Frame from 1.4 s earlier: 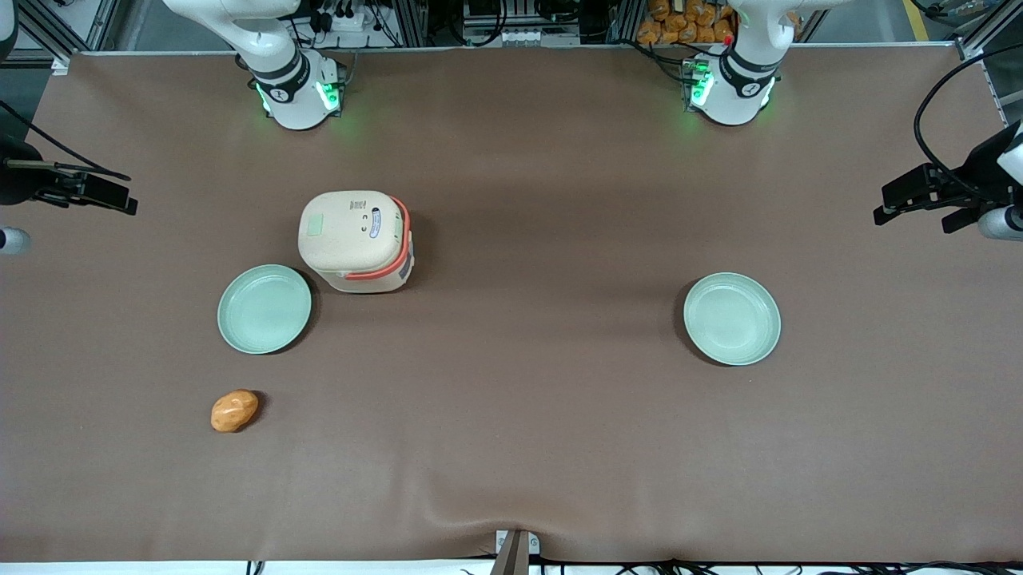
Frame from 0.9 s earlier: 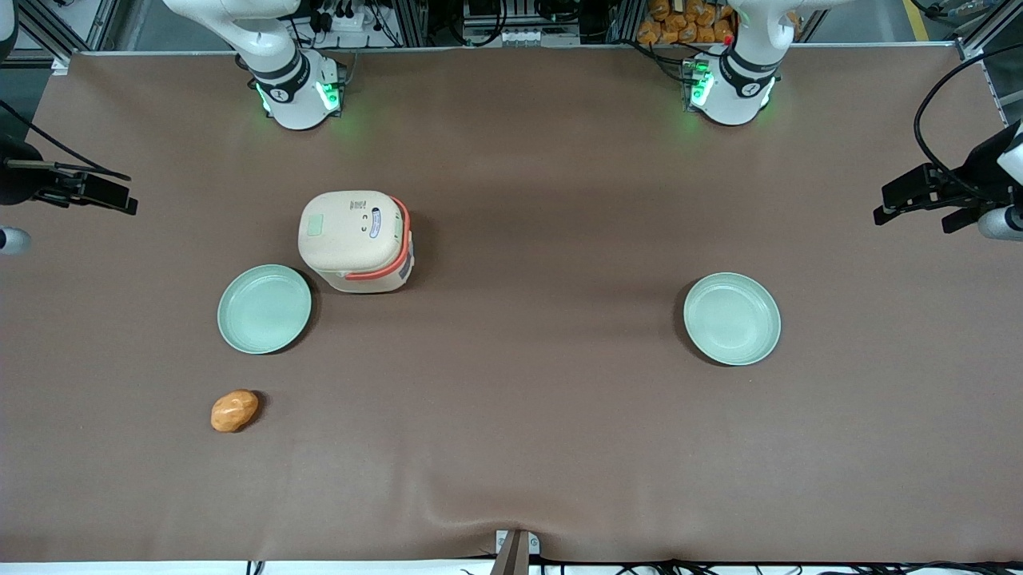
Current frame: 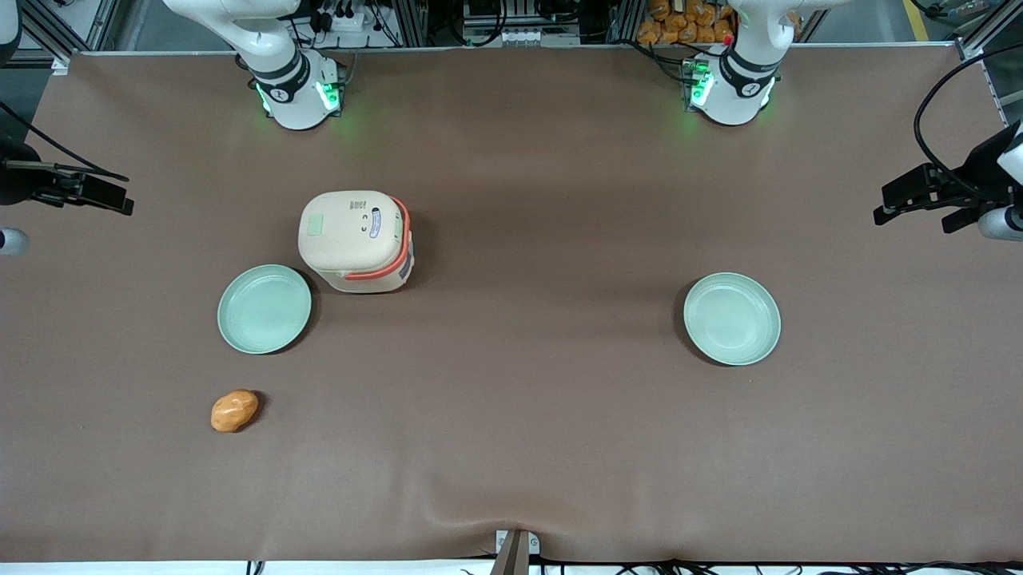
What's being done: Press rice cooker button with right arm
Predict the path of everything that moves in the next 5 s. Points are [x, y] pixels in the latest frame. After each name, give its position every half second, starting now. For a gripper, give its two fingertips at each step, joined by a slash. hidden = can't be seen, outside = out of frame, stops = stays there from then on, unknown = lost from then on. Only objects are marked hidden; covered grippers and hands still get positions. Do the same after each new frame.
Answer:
gripper: [68, 202]/[130, 209] [67, 202]/[129, 209] [90, 204]/[150, 208] [196, 213]/[218, 211] [258, 210]/[259, 210] [289, 215]/[289, 215] [309, 223]/[310, 222] [314, 221]/[314, 221] [316, 223]/[316, 223] [315, 223]/[316, 223] [288, 217]/[291, 216]

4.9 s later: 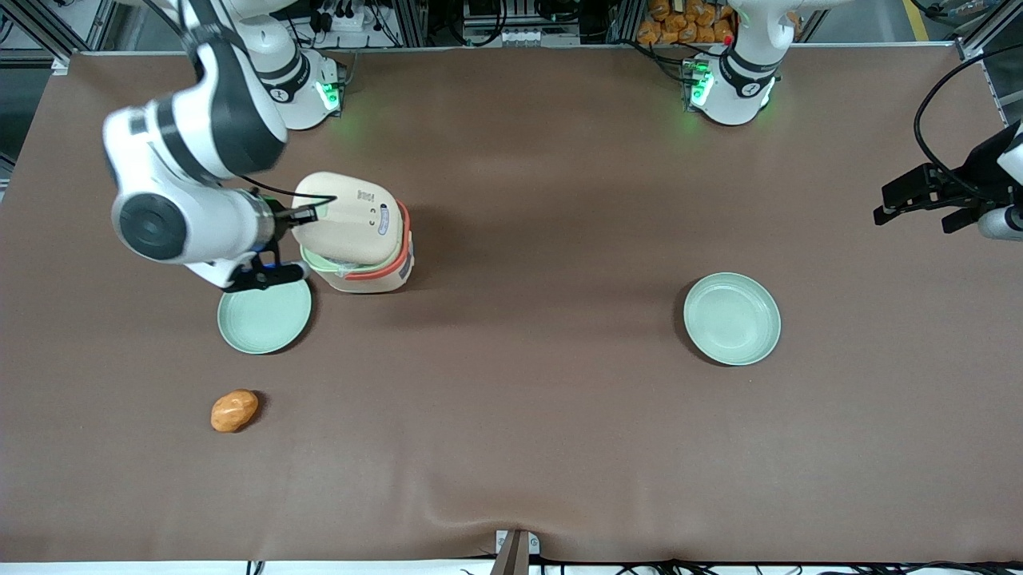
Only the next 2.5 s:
gripper: [299, 217]/[300, 217] [252, 222]/[278, 217] [160, 221]/[219, 215] [88, 219]/[152, 218] [70, 219]/[135, 218] [62, 217]/[126, 217]

